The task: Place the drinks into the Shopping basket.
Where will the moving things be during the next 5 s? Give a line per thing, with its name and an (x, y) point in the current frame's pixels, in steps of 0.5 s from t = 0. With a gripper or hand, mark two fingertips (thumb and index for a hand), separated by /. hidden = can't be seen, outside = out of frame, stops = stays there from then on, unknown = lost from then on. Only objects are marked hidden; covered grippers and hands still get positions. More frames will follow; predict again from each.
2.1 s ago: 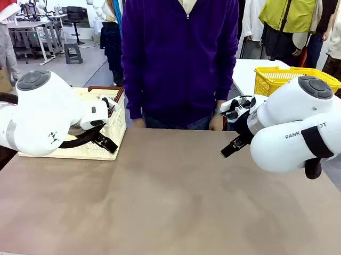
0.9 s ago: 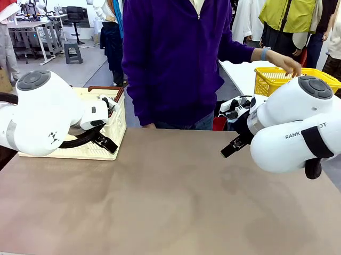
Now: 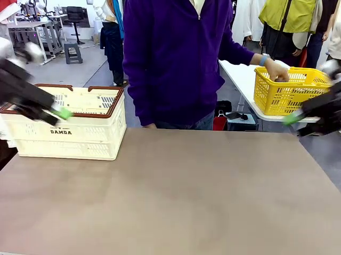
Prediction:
blue drink can: (278, 91) (263, 59) (206, 84) (192, 100) (148, 171) (125, 193) stops
hand on the left: (157, 136)/(152, 142) (176, 126)/(173, 132) (201, 75)/(206, 86) (194, 92)/(194, 107) (160, 173)/(138, 176) (137, 198)/(115, 201) (146, 175)/(118, 178) (147, 155)/(127, 160) (143, 137)/(139, 143) outside outside
hand on the right: (274, 81)/(284, 83) (258, 52)/(271, 53) (210, 68)/(207, 80) (215, 121)/(219, 126) (225, 129)/(229, 133) (215, 127)/(220, 130) (214, 128)/(218, 132) (212, 129)/(217, 133) (210, 130)/(214, 134) (221, 127)/(223, 131) (256, 107)/(261, 110)
robot's left gripper: (60, 112)/(51, 119) outside outside outside outside outside outside outside (41, 96)/(18, 109) (122, 165)/(99, 154) (121, 159)/(98, 150)
robot's right gripper: (304, 130)/(293, 115) outside outside outside stops

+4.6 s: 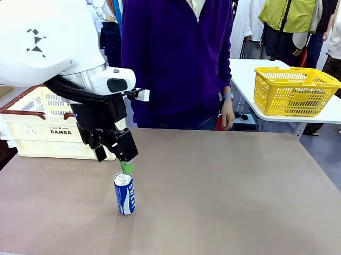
blue drink can: (125, 193) (125, 193) (125, 193) (125, 193) (125, 193) (125, 193) (125, 193) (118, 174) (74, 116) (27, 78) (39, 92)
green drink can: hidden hidden hidden (291, 81) (296, 121) (305, 152) (313, 168) stops
hand on the left: outside outside outside outside (161, 137)/(157, 143) (158, 133)/(153, 139) (154, 130)/(150, 136) (152, 133)/(147, 139) (146, 135)/(141, 142) stops
hand on the right: (224, 126)/(225, 130) (264, 102)/(270, 105) (289, 85)/(297, 84) (293, 77)/(300, 72) (294, 117)/(308, 112) (303, 148)/(322, 142) (294, 153)/(309, 149) (247, 133)/(253, 136) (213, 129)/(217, 134) (210, 130)/(214, 135) (213, 129)/(217, 133)
robot's left gripper: (127, 170)/(103, 158) (122, 161)/(98, 152) (129, 174)/(99, 172) (139, 188)/(110, 185) (139, 188)/(111, 184) (134, 190)/(114, 186) (133, 190)/(116, 187) (133, 183)/(116, 180) (84, 107)/(65, 105) (21, 66)/(1, 67) (49, 88)/(32, 90)

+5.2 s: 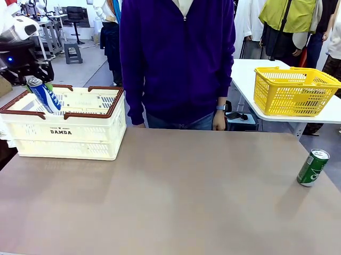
blue drink can: (44, 96) (50, 94) (55, 96) (59, 114) hidden hidden (49, 145) (45, 146) stops
green drink can: hidden hidden hidden hidden hidden hidden (312, 59) (242, 95) (213, 97) (194, 91) (188, 88)
hand on the left: (145, 135)/(141, 142) (159, 136)/(155, 142) (170, 136)/(166, 142) outside outside outside outside (173, 126)/(169, 129) (180, 110)/(180, 116) (190, 90)/(193, 100) (188, 82)/(195, 94)
hand on the right: (214, 129)/(218, 132) (221, 129)/(225, 133) (242, 115)/(247, 117) (299, 62)/(310, 59) (304, 86)/(315, 85) (302, 87)/(311, 87) (309, 55)/(321, 51) (237, 87)/(247, 91) (212, 88)/(216, 97) (200, 82)/(195, 94) (217, 124)/(219, 130)
robot's left gripper: (48, 88)/(31, 90) (46, 87)/(29, 88) (64, 93)/(49, 94) (65, 111)/(51, 112) (69, 106)/(47, 107) (65, 88)/(40, 89) (27, 73)/(17, 89) outside outside outside outside

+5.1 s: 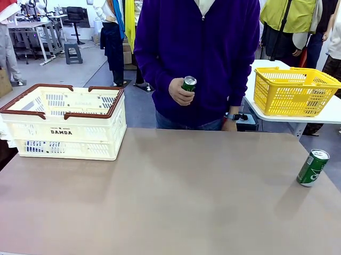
green drink can: (313, 168) (313, 168) (313, 168) (313, 168) (313, 168) (313, 168) (313, 168) (313, 168) (312, 167) (313, 158) (262, 114)
green drink can: (187, 88) (189, 88) (188, 89) (189, 89) (189, 89) (189, 90) (189, 90) (189, 90) (188, 90) (184, 87) (175, 67)
hand on the left: (186, 81)/(194, 94) (188, 81)/(197, 94) (188, 81)/(196, 94) (189, 82)/(197, 95) (189, 82)/(197, 95) (189, 82)/(197, 95) (189, 82)/(197, 96) (188, 83)/(196, 96) (188, 83)/(195, 96) (183, 78)/(191, 93) (184, 63)/(182, 70)
hand on the right: (222, 134)/(226, 140) (215, 131)/(220, 137) (218, 132)/(223, 138) (216, 131)/(221, 137) (217, 131)/(221, 137) (217, 131)/(221, 137) (217, 131)/(221, 137) (216, 131)/(221, 137) stops
robot's right gripper: outside outside outside outside/(318, 162) outside/(319, 159) outside/(311, 157) (332, 162)/(302, 159) (329, 165)/(302, 163) (322, 162)/(305, 161) (323, 153)/(306, 152) (281, 95)/(267, 98)

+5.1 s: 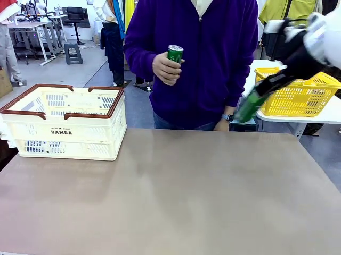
green drink can: (251, 105) (289, 126) (326, 146) (340, 156) (312, 146) (260, 150) (207, 170) (163, 186) (157, 187) (150, 188) (148, 188)
green drink can: (173, 63) (128, 106) (83, 149) (65, 170) stops
hand on the left: (184, 61)/(180, 66) (137, 102)/(135, 112) (90, 143)/(90, 159) (73, 162)/(72, 181) (77, 162)/(69, 183) (95, 150)/(88, 167) (126, 128)/(120, 139) (149, 115)/(144, 121) (141, 133)/(136, 139) (141, 133)/(137, 139) (145, 133)/(140, 139)
hand on the right: (214, 132)/(218, 138) (212, 130)/(217, 136) (211, 129)/(215, 133) (210, 129)/(214, 132) (210, 129)/(215, 133) outside outside outside outside outside outside
robot's right gripper: (262, 95)/(249, 99) (218, 123)/(211, 132) outside outside outside/(337, 143) (225, 137)/(218, 145) (163, 175)/(156, 188) (169, 175)/(162, 188) (161, 176)/(154, 189) (151, 176)/(145, 190) (148, 171)/(140, 190)

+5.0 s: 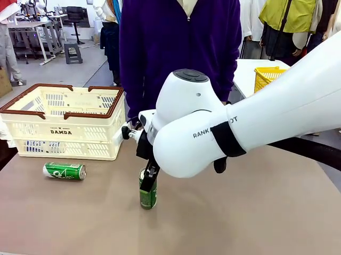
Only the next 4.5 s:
hand on the left: (145, 133)/(140, 139) (159, 135)/(155, 142) (157, 135)/(152, 142) (158, 135)/(153, 142) (159, 135)/(155, 142) (163, 135)/(158, 142) (167, 134)/(162, 140) (168, 132)/(163, 138) outside outside
hand on the right: outside outside (216, 131)/(221, 137) (217, 131)/(222, 138) (219, 132)/(224, 138) (222, 132)/(226, 138) (226, 132)/(230, 138) (230, 132)/(234, 139) (221, 132)/(225, 138) (210, 131)/(214, 137)
robot's left gripper: outside outside outside outside outside (42, 129)/(33, 150) (163, 165)/(136, 167) (166, 167)/(139, 169) (171, 166)/(139, 165) (158, 172)/(128, 170)
robot's right gripper: (148, 171)/(140, 190) (192, 152)/(177, 161) (302, 144)/(296, 127) outside (340, 150)/outside stops

